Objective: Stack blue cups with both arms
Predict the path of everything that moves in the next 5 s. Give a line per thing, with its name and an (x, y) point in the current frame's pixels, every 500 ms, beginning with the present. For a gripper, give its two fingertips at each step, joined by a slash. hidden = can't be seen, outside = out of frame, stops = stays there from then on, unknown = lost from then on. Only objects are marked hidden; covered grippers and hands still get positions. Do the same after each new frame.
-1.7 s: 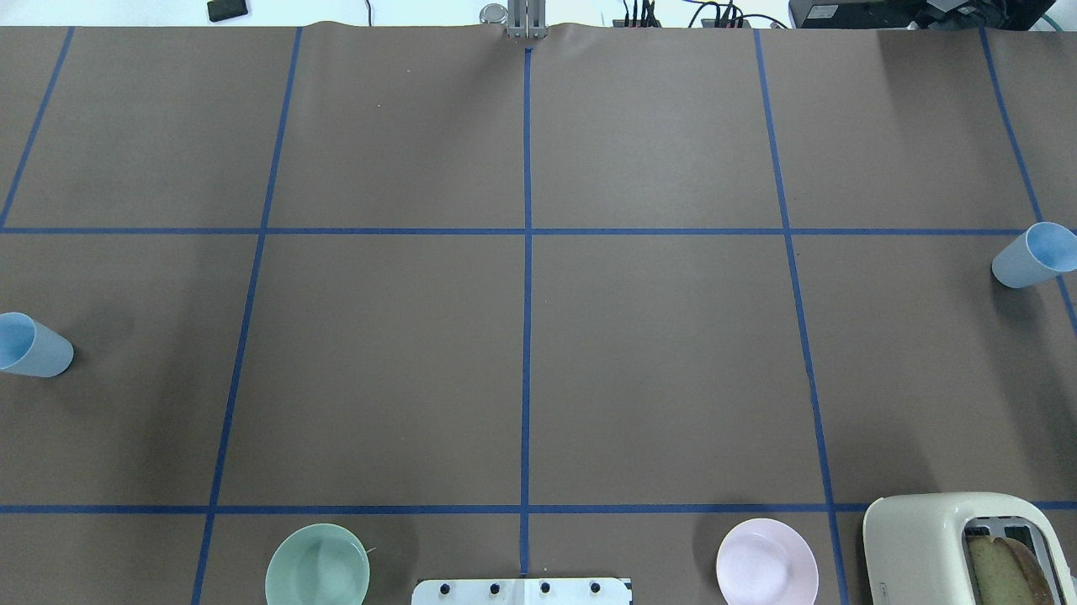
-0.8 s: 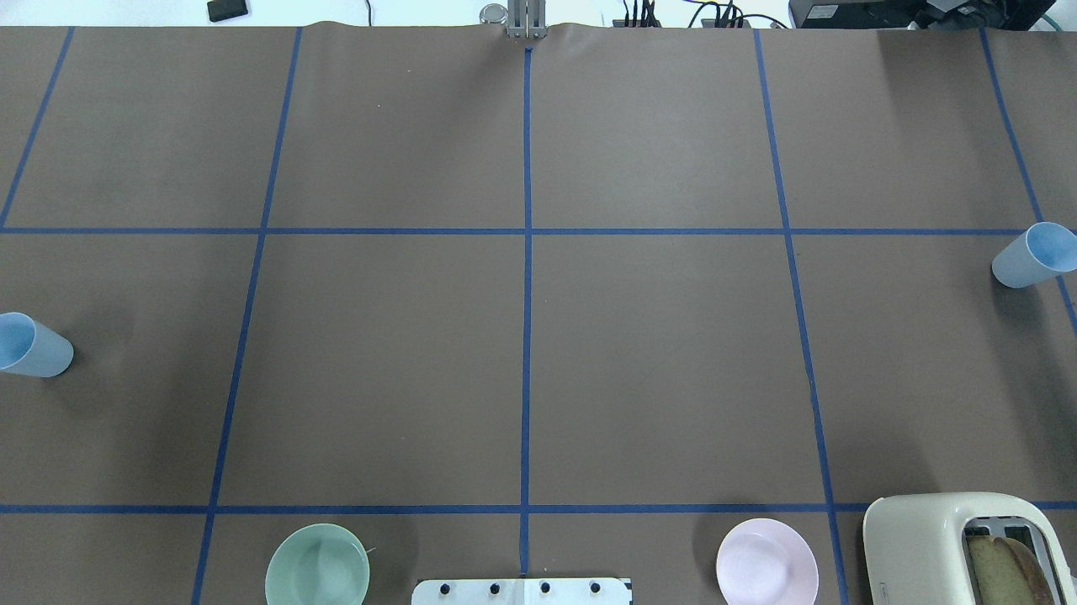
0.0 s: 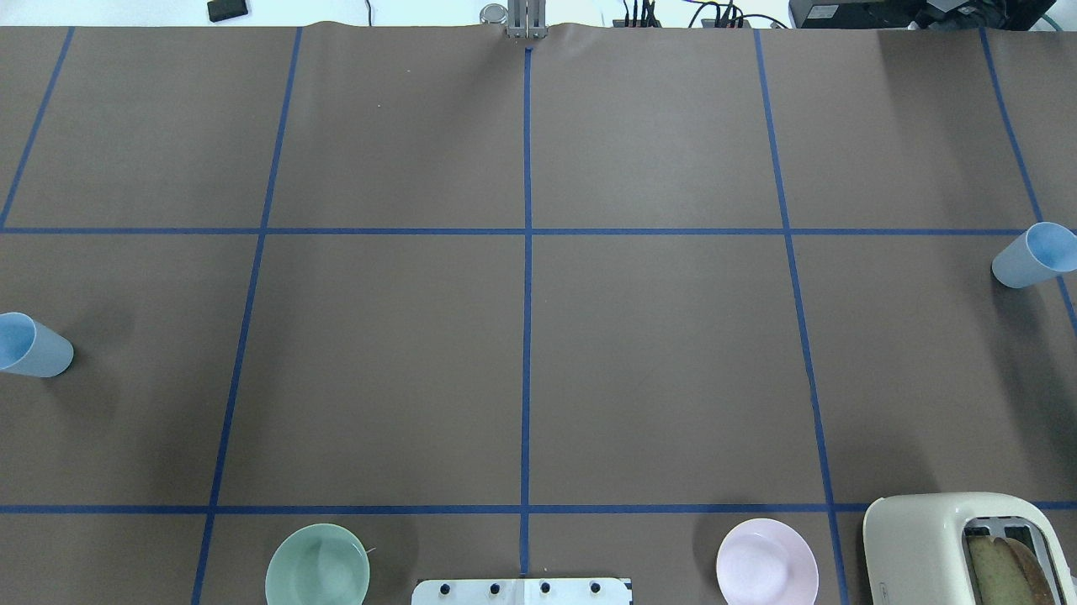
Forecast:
light blue cup: (30, 344) (30, 344) (30, 344) (30, 344) (30, 344) (33, 345) (45, 342) (61, 321) (137, 267) (234, 248) (320, 241)
robot's left gripper: outside outside outside outside outside outside/(18, 341) (17, 348)/(19, 349) (29, 326)/(31, 326) (100, 266)/(102, 265) (205, 255)/(207, 255) (303, 250)/(306, 249)
robot's right gripper: outside outside (1070, 228)/outside (1063, 226)/outside (1063, 229)/outside (1063, 228)/outside (1063, 229)/outside (1058, 236)/outside (1047, 242)/outside (1044, 248)/outside (1044, 251)/(1068, 239)

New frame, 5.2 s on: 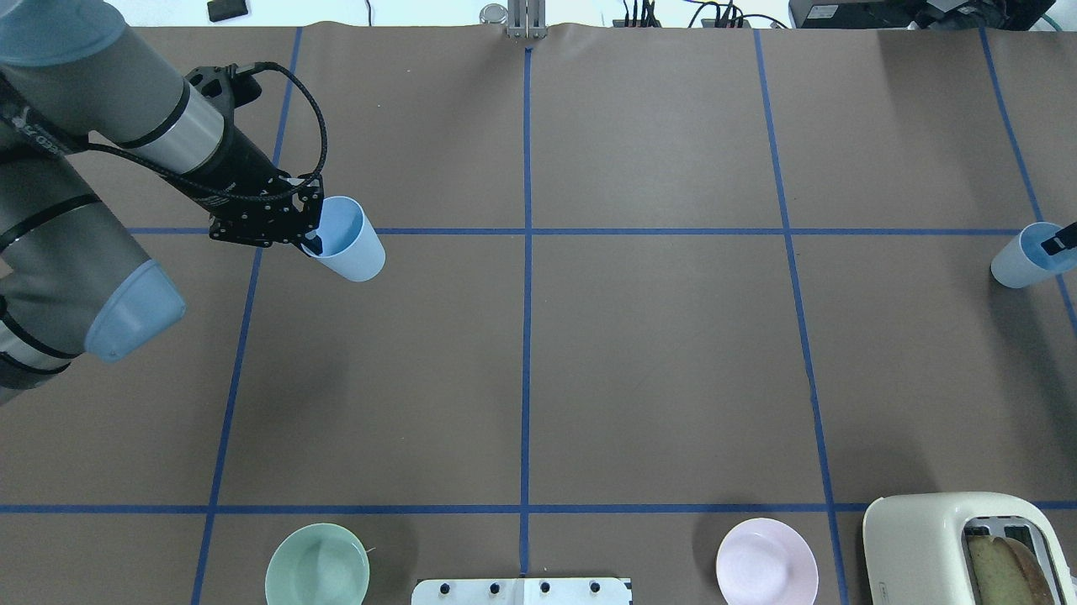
light blue cup: (345, 239) (410, 258) (471, 277) (511, 293) (518, 302) stops
light blue cup: (1033, 255) (1021, 235) (1007, 202) (967, 151) (853, 144) (743, 156) (645, 199) (568, 233) (541, 251) (528, 266) (517, 279)
robot's left gripper: (318, 250)/(320, 249) (383, 266)/(386, 266) (444, 284)/(446, 284) (484, 299)/(486, 298) (494, 307)/(495, 307) (493, 310)/(503, 308) (466, 306)/(515, 296) (378, 275)/(429, 270) (297, 258)/(354, 257) (286, 257)/(343, 255) (284, 257)/(342, 256)
robot's right gripper: (1046, 249)/(1064, 241) (1049, 239)/(1050, 238) (1031, 190)/(1033, 189) (1000, 132)/(1002, 132) (888, 129)/(890, 129) (768, 149)/(770, 149) (675, 195)/(677, 195) (596, 230)/(598, 230) (559, 249)/(561, 249) (555, 260)/(556, 259) (542, 276)/(544, 276)

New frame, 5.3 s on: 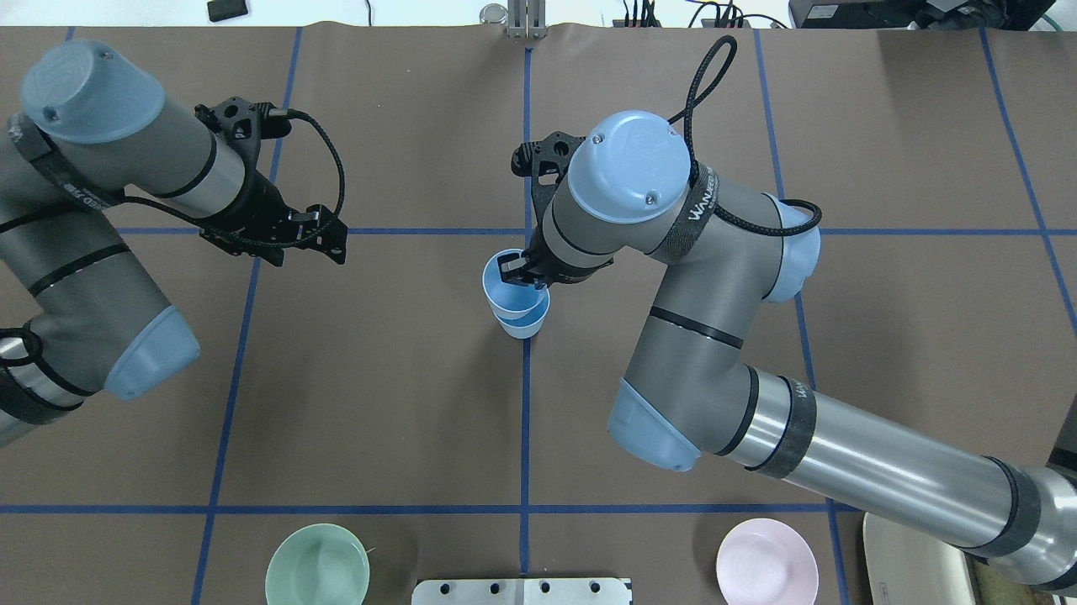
robot's left gripper: (283, 258)/(340, 256) (283, 258)/(340, 256) (283, 258)/(340, 257) (282, 257)/(339, 255) (264, 234)/(322, 230) (195, 187)/(256, 186) (80, 159)/(147, 167) outside/(18, 158) outside outside outside
robot's right gripper: (540, 280)/(542, 280) (546, 275)/(548, 275) (549, 273)/(551, 272) (544, 277)/(552, 276) (523, 268)/(583, 258) (582, 175)/(650, 173) (707, 118)/(774, 115) (892, 121)/(959, 109) (1037, 145)/outside outside outside

